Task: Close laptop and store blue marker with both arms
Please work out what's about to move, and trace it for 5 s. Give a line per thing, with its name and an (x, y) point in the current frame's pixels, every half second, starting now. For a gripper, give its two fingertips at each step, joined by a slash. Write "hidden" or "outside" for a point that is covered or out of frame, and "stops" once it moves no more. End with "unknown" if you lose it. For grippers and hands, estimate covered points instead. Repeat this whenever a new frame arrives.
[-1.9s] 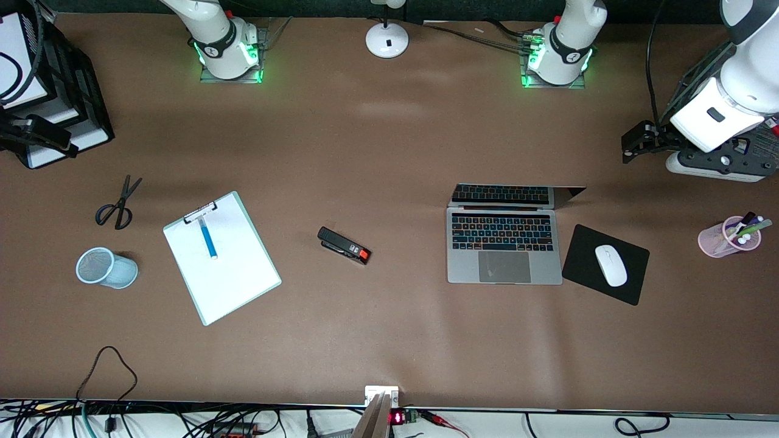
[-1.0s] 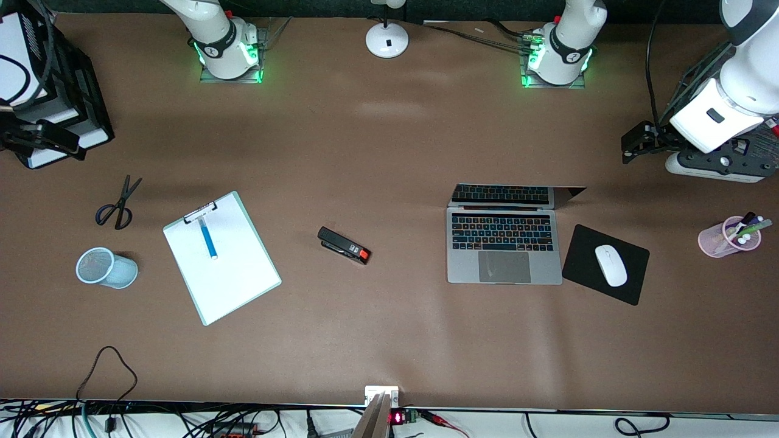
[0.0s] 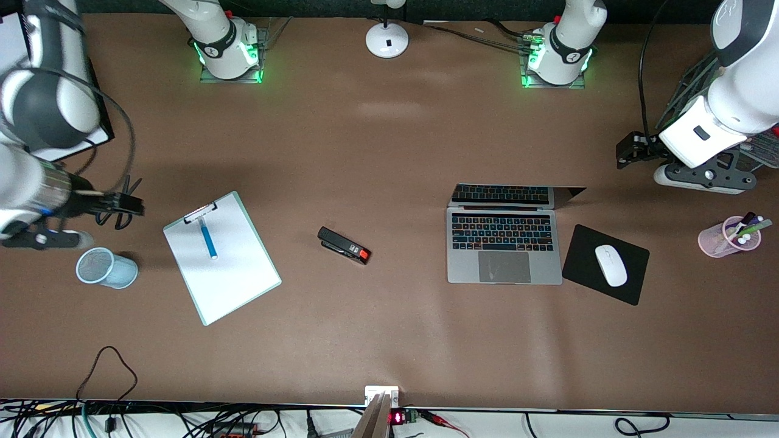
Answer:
robot's left gripper: (618, 165)/(659, 170) (627, 171)/(631, 172) (624, 169)/(625, 169) (583, 151)/(583, 151) (550, 160)/(550, 160) (522, 164)/(523, 164) (513, 171)/(513, 171) (516, 179)/(516, 179) (519, 191)/(520, 191) (515, 207)/(516, 207) (512, 223)/(512, 223)
robot's right gripper: (99, 211)/(141, 212) (131, 229)/(170, 226) (149, 245)/(185, 238) (165, 245)/(199, 235) (177, 246)/(208, 236) (181, 252)/(212, 240) (184, 254)/(214, 243) (196, 256)/(221, 246) (207, 257)/(229, 248) (200, 261)/(222, 252) (200, 260)/(218, 252)

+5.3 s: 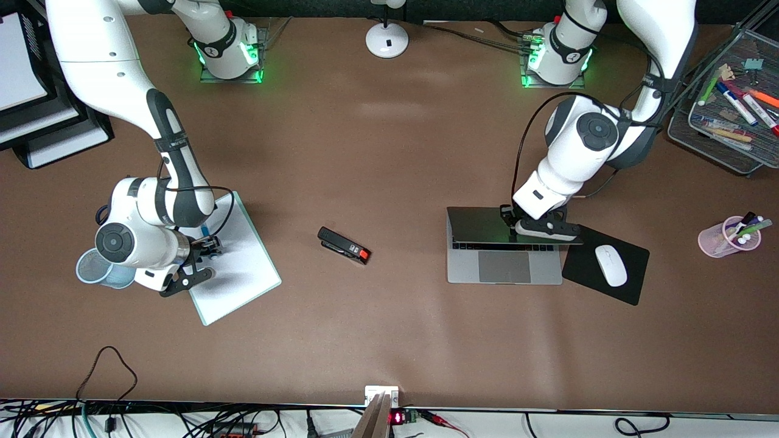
blue marker: (207, 237) (207, 237) (207, 237) (207, 237) (207, 237) (207, 237) (207, 237) (194, 242) (164, 250) (123, 249) (93, 242)
robot's left gripper: (510, 233)/(511, 233) (512, 246)/(512, 247) (508, 259)/(509, 259) (509, 269)/(509, 269) (505, 272)/(505, 272) (503, 274)/(504, 274) (504, 275)/(504, 275) (524, 263)/(525, 263) (542, 231)/(553, 231) (542, 216)/(581, 220) (561, 192)/(607, 200)
robot's right gripper: (200, 259)/(218, 251) (202, 258)/(218, 251) (202, 257)/(218, 251) (203, 257)/(217, 251) (205, 256)/(217, 251) (207, 255)/(216, 251) (209, 255)/(214, 252) (199, 267)/(204, 264) (165, 267)/(171, 261) (132, 254)/(138, 247) (100, 250)/(104, 243)

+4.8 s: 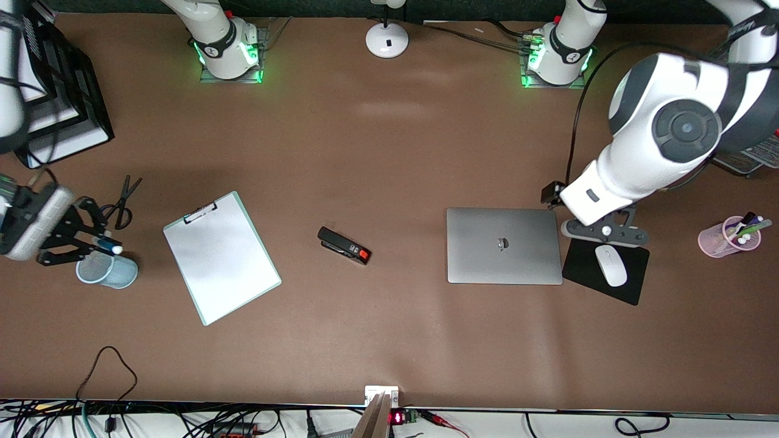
blue marker: (105, 245) (82, 240) (65, 245) (61, 249) (71, 252) (78, 254) (82, 256) (89, 259) (93, 261) stops
robot's left gripper: (549, 206)/(593, 213) (580, 185)/(628, 194) (626, 182)/(675, 186) (639, 183)/(686, 187) (639, 164)/(687, 170) (635, 164)/(683, 171) (629, 164)/(677, 172) stops
robot's right gripper: (114, 253)/(119, 246) (98, 249)/(101, 241) (77, 258)/(81, 251) (76, 258)/(79, 250) (87, 260)/(90, 252) (91, 259)/(94, 252) (90, 259)/(93, 252) (97, 262)/(100, 255) stops

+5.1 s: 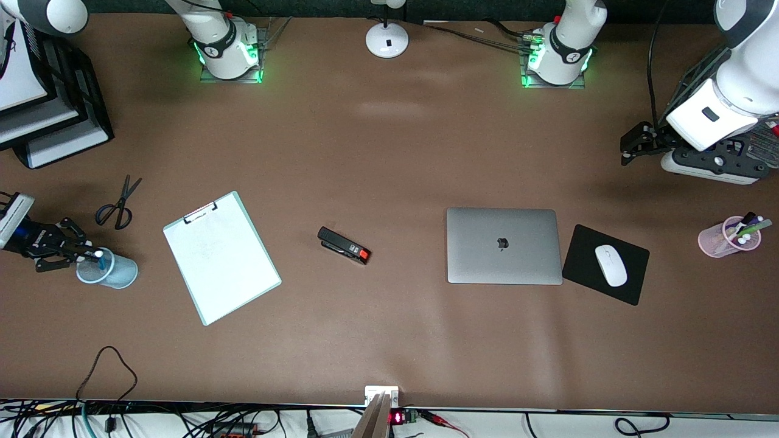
robot's right gripper: (102, 260)/(104, 254) (105, 259)/(108, 253) (105, 264)/(111, 250) (82, 271)/(99, 238) (57, 263)/(74, 224) (53, 258)/(70, 215) (69, 257)/(82, 214) (82, 259)/(96, 214) (99, 255)/(116, 210) (110, 229)/(136, 188) (114, 199)/(147, 172)

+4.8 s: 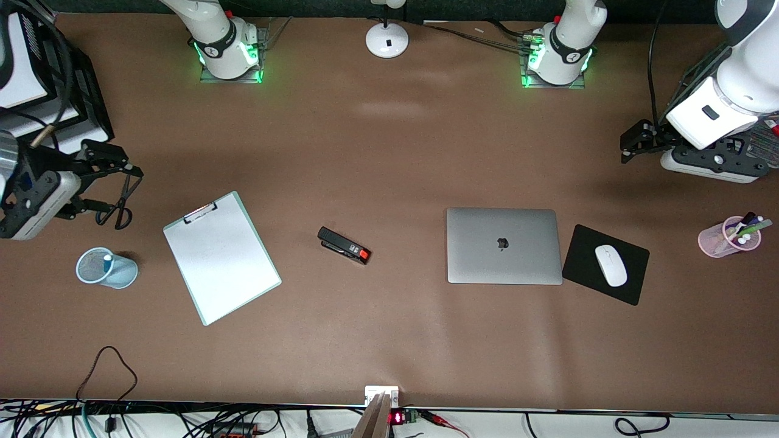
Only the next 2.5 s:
robot's right gripper: (109, 207)/(140, 174) (119, 188)/(156, 169) (85, 174)/(130, 167) (40, 165)/(91, 163) (35, 159)/(85, 160) (33, 154)/(83, 155)

